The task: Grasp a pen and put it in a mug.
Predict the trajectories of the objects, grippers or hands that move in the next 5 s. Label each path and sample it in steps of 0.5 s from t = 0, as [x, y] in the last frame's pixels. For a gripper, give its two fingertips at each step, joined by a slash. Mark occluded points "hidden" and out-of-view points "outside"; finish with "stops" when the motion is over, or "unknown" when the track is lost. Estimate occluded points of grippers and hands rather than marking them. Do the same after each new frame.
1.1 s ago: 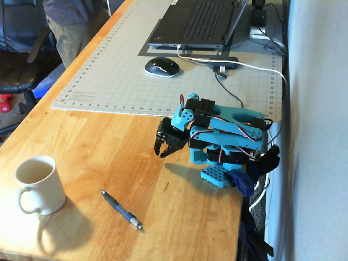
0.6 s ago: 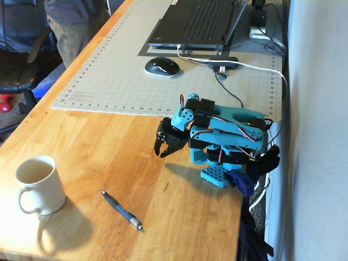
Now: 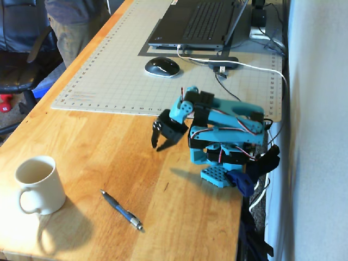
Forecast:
blue and silver pen: [122, 210] [122, 210] [122, 210] [122, 210] [122, 210] [122, 210] [122, 210] [122, 211] [105, 188] [73, 143] [48, 125]
black robot gripper: [154, 147]/[158, 151] [127, 132]/[132, 148] [126, 152]/[121, 169] [125, 172]/[109, 190] [120, 187]/[103, 204] [123, 191]/[107, 208] [121, 196]/[108, 209] [116, 202]/[109, 209] [97, 181]/[92, 186] [65, 137]/[64, 140] [44, 117]/[42, 120]

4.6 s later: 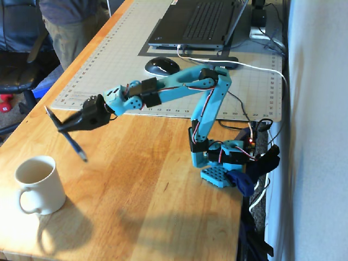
blue and silver pen: [66, 134] [44, 123] [32, 132] [32, 150] [35, 164] [38, 172] stops
black robot gripper: [59, 128]/[58, 131] [40, 114]/[38, 118] [30, 123]/[28, 130] [29, 128]/[27, 140] [39, 116]/[36, 132] [75, 105]/[79, 120] [118, 122]/[127, 132] [137, 136]/[145, 144] [152, 148]/[159, 153] [155, 150]/[159, 154] [157, 152]/[159, 154]

